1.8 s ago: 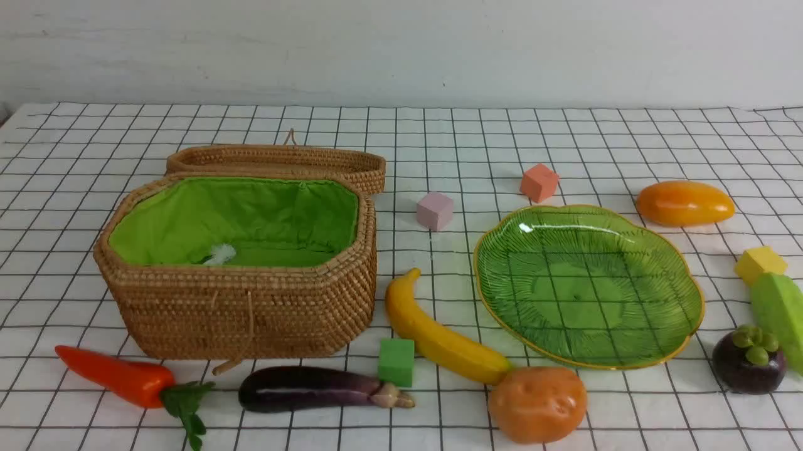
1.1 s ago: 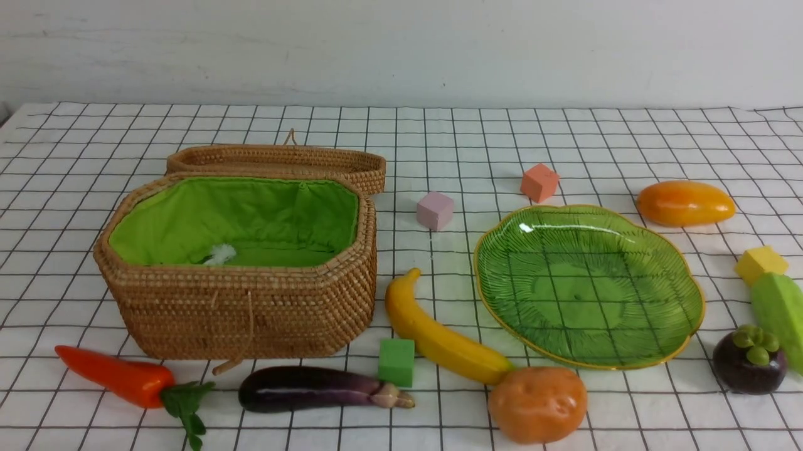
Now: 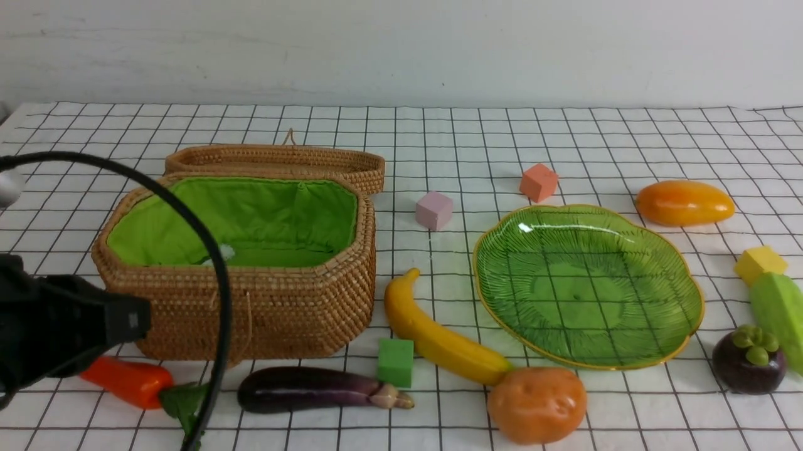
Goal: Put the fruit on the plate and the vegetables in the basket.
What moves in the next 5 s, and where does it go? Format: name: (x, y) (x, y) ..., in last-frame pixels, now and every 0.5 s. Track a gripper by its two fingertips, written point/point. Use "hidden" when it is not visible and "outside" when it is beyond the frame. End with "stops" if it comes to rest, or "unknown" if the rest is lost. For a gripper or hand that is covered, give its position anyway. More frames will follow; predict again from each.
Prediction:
orange carrot with green leaves: (136, 383) (136, 383) (136, 383) (136, 383) (136, 383) (136, 384) (137, 385) (138, 386) (147, 354) (168, 270) (190, 187)
robot's left gripper: (144, 319)/(144, 319) (164, 370)/(165, 370) (164, 408)/(164, 408) (131, 437)/(131, 437) (101, 379)/(105, 408) (137, 375)/(123, 435) (147, 351)/(131, 408) (148, 359)/(137, 398) (139, 407)/(127, 449) (145, 437)/outside (147, 222)/(158, 268)

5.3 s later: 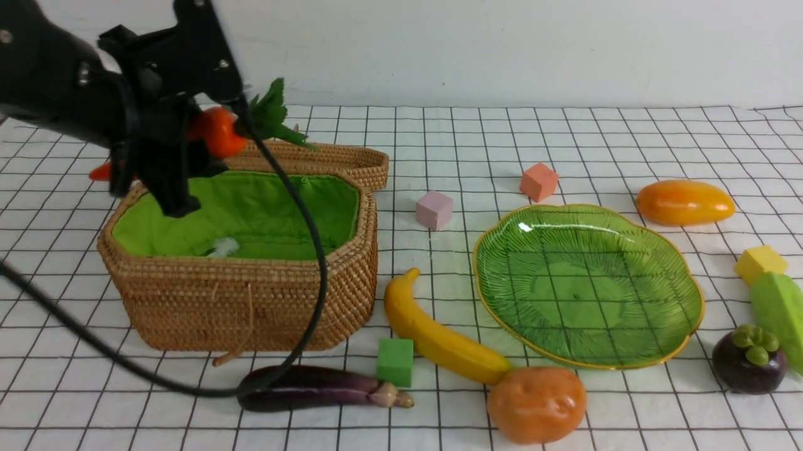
orange carrot with green leaves: (203, 137) (266, 229) (281, 252) stops
purple eggplant: (321, 390) (321, 390) (321, 390) (321, 390) (321, 390) (311, 408) (272, 366) (237, 258) (248, 241) (276, 266) (276, 266)
robot's left gripper: (209, 131)/(223, 170) (238, 146)/(258, 202) (256, 206)/(256, 207) (328, 437)/(330, 448) (352, 380)/(356, 438) (348, 385)/(353, 437) (322, 409)/(328, 445) (246, 153)/(258, 190) (247, 146)/(266, 207) (263, 194)/(297, 208) (195, 376)/(195, 376)
robot's right gripper: outside outside outside outside outside outside outside outside outside (751, 314)/(769, 299) (612, 365)/(632, 355)

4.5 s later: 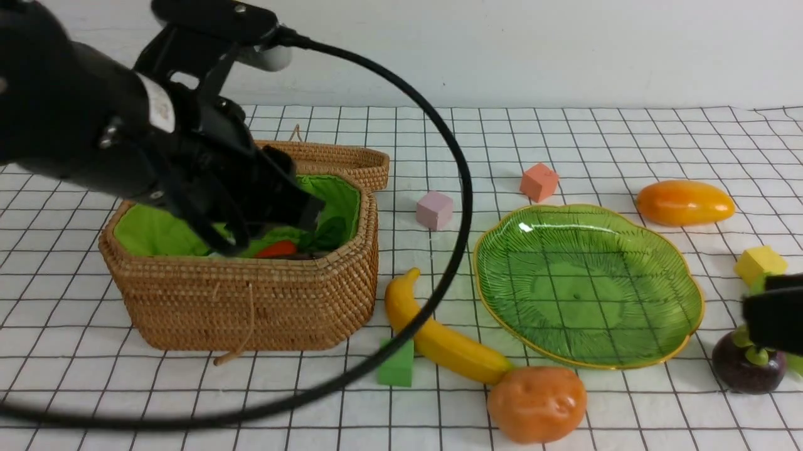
yellow banana: (439, 338) (439, 338) (439, 338) (440, 339) (440, 340) (484, 314) (528, 288) (561, 287) stops
robot's left gripper: (263, 194)/(297, 208) (195, 376)/(195, 376) (75, 415)/(75, 415) (100, 421)/(100, 421) (111, 437)/(111, 437) (112, 438)/(112, 438) (112, 438)/(112, 438) outside outside outside outside
robot's right gripper: (751, 314)/(769, 299) (612, 365)/(632, 355) (467, 345)/(489, 323) (440, 371)/(464, 339) (445, 373)/(460, 351) (461, 298)/(483, 277) (537, 277)/(565, 275) (552, 258)/(608, 249) outside/(547, 400) (558, 435)/(534, 368) (551, 434)/(527, 370)

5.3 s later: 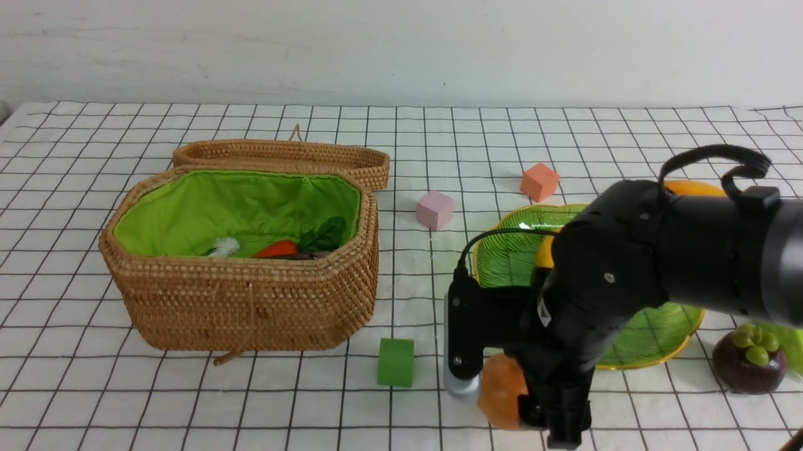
yellow banana: (561, 287) (561, 287) (561, 287) (561, 287) (561, 287) (561, 287) (561, 287) (561, 287) (561, 287) (548, 279) (540, 273)
orange-brown potato: (516, 390) (374, 179) (320, 196) (266, 213) (212, 231) stops
dark purple mangosteen: (749, 361) (749, 361) (749, 361) (749, 361) (749, 361) (749, 361) (744, 360) (743, 361) (745, 363) (734, 340) (707, 286)
green glass plate: (587, 287) (587, 287) (587, 287) (587, 287) (587, 287) (587, 287) (587, 287) (587, 287) (587, 287) (576, 281) (568, 277)
robot's left gripper: outside (23, 372)/(25, 373) outside (9, 332)/(13, 333) (105, 366)/(107, 371) outside outside stops
robot's right gripper: (532, 425)/(524, 360) (367, 217)/(411, 171) (267, 174)/(319, 135) (315, 154)/(351, 127) (706, 144)/(707, 144) (767, 348)/outside (716, 341)/(781, 351) (716, 351)/(772, 359) (722, 356)/(779, 364) (752, 325)/(756, 325) (765, 322)/(769, 323)

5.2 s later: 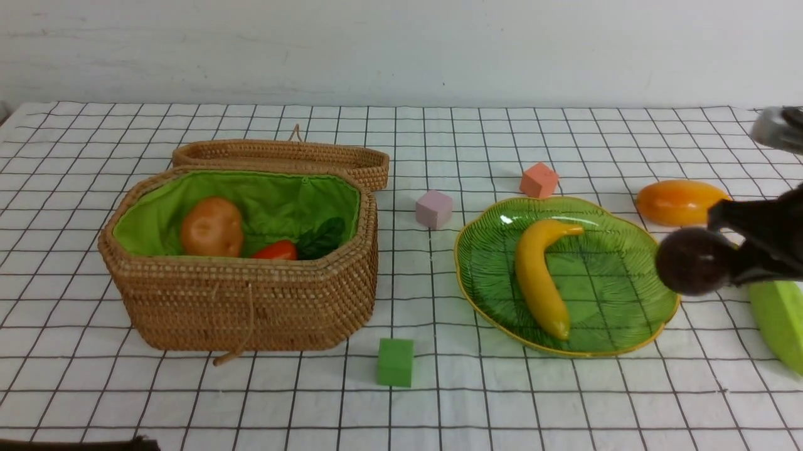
yellow banana: (540, 273) (528, 272) (522, 270) stops
dark purple mangosteen: (695, 261) (622, 246) (573, 254) (560, 257) stops
light green gourd: (783, 321) (783, 321) (783, 321) (783, 321) (764, 290) (564, 190) (283, 141) (268, 227) (267, 231) stops
robot's left gripper: outside outside (148, 418)/(150, 427) (146, 410)/(148, 418) (147, 414)/(149, 422) (41, 310)/(46, 314) outside (30, 312)/(36, 315) (97, 380)/(101, 388) (105, 382)/(108, 390) (170, 382)/(174, 390)
robot's right gripper: (725, 273)/(729, 274) (613, 281)/(656, 288) (735, 240)/(792, 240) (772, 302)/outside (764, 348)/outside (497, 134)/(537, 133) (255, 163)/(297, 145) (527, 79)/(562, 66) (745, 173)/(769, 168) (684, 170)/(730, 143) (687, 177)/(709, 144)

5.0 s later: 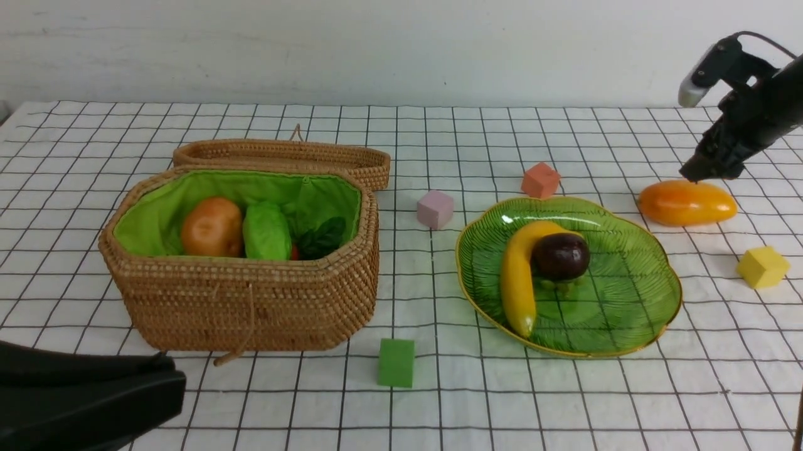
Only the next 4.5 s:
orange mango: (685, 203) (679, 193) (687, 174) (694, 155) (666, 207) (614, 306) (598, 306) stops
robot's left gripper: (170, 382)/(174, 390) (174, 336)/(179, 343) (173, 321)/(179, 329) (173, 319)/(179, 327) (174, 354)/(179, 362) (172, 358)/(178, 366) (62, 419)/(62, 419) outside outside outside
robot's right gripper: (687, 177)/(709, 144) (682, 214)/(694, 176) (668, 229)/(681, 199) (684, 164)/(717, 156) (585, 282)/(629, 281) (594, 299)/(651, 292) (722, 227)/(752, 224) outside outside outside

